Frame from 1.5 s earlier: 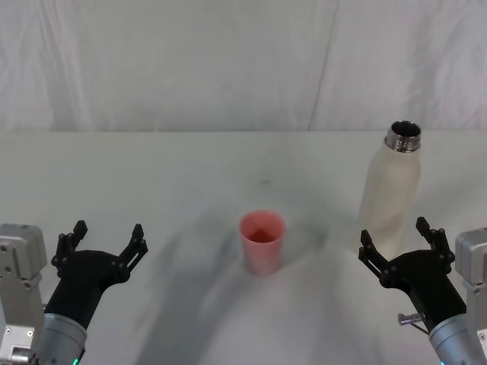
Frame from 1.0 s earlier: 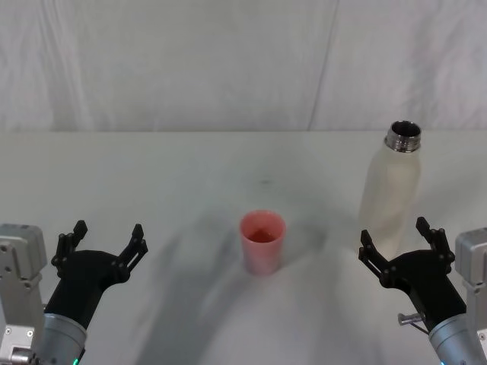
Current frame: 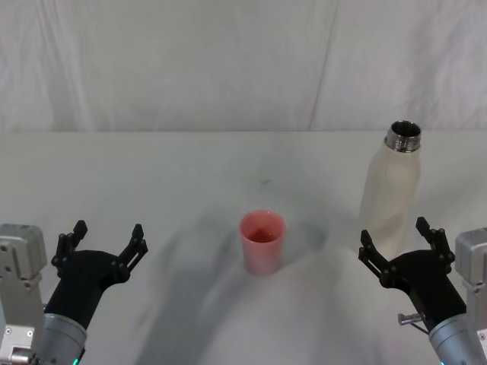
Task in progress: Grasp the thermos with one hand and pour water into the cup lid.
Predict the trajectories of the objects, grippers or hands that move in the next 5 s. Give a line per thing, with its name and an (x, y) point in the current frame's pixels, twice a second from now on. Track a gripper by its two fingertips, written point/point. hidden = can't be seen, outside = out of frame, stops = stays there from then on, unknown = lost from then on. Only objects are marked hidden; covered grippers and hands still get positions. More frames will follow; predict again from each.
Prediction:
robot's right gripper: (365, 232)/(417, 222) (365, 232)/(417, 222) (365, 232)/(417, 222) (365, 232)/(417, 222) (364, 232)/(417, 221) (368, 225)/(420, 215) (374, 217)/(424, 210) (371, 211)/(419, 204) (367, 206)/(414, 200) (365, 200)/(412, 194) (363, 195)/(409, 189)

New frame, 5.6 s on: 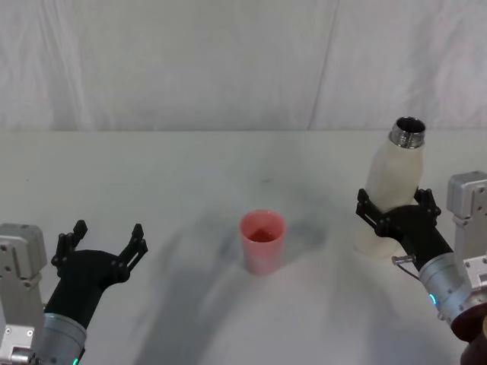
cream thermos bottle: (390, 190) (390, 190) (390, 190) (392, 185) (390, 174) (383, 167) (364, 169) (349, 178) (346, 187) (345, 194) (345, 199)
robot's right gripper: (362, 191)/(407, 184) (362, 191)/(407, 184) (363, 191)/(406, 184) (363, 187)/(408, 178) (359, 182)/(405, 163) (354, 175)/(399, 146) (338, 184)/(373, 147) (329, 194)/(358, 155) (327, 204)/(351, 163) (331, 210)/(349, 170) (333, 215)/(345, 175)

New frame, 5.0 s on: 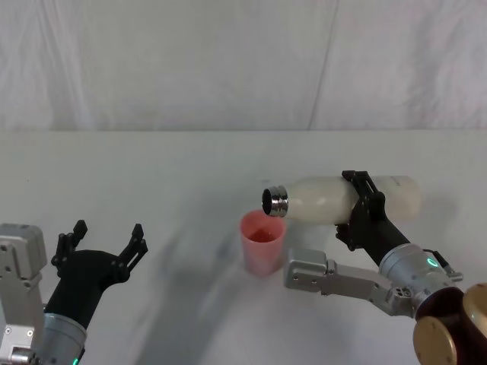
cream thermos bottle: (345, 199) (348, 200) (353, 196) (355, 193) (355, 191) (353, 190) (352, 191) (352, 191) (354, 189) (356, 185) (356, 183)
robot's right gripper: (332, 215)/(346, 175) (337, 216)/(347, 176) (342, 212)/(352, 172) (345, 209)/(353, 168) (345, 206)/(353, 166) (343, 206)/(349, 166) (342, 207)/(348, 167) (342, 208)/(348, 168) (344, 205)/(350, 165) (346, 201)/(352, 160) (346, 200)/(352, 159)

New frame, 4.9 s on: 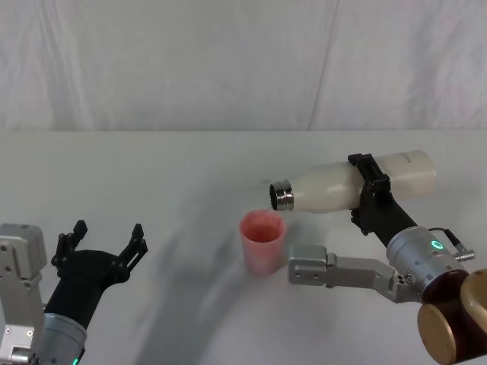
cream thermos bottle: (356, 183) (354, 183) (354, 184) (355, 185) (355, 186) (364, 185) (386, 177) (408, 170) (420, 168) (415, 176) (410, 183)
robot's right gripper: (346, 200)/(352, 159) (345, 200)/(350, 159) (344, 200)/(349, 160) (345, 201)/(350, 160) (345, 202)/(352, 161) (342, 200)/(374, 163) (357, 184)/(401, 157) (384, 171)/(433, 155) (389, 172)/(438, 161) (383, 182)/(429, 173) (379, 189)/(423, 181)

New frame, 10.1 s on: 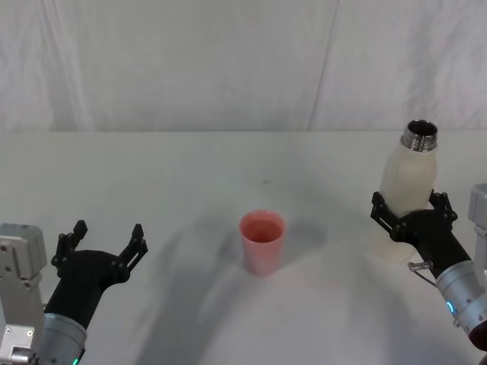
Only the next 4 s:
robot's right gripper: (376, 194)/(421, 187) (380, 196)/(427, 188) (382, 200)/(430, 192) (385, 206)/(434, 196) (383, 219)/(433, 207) (356, 240)/(404, 224) (332, 257)/(377, 240) (322, 262)/(366, 244) (323, 262)/(367, 244)

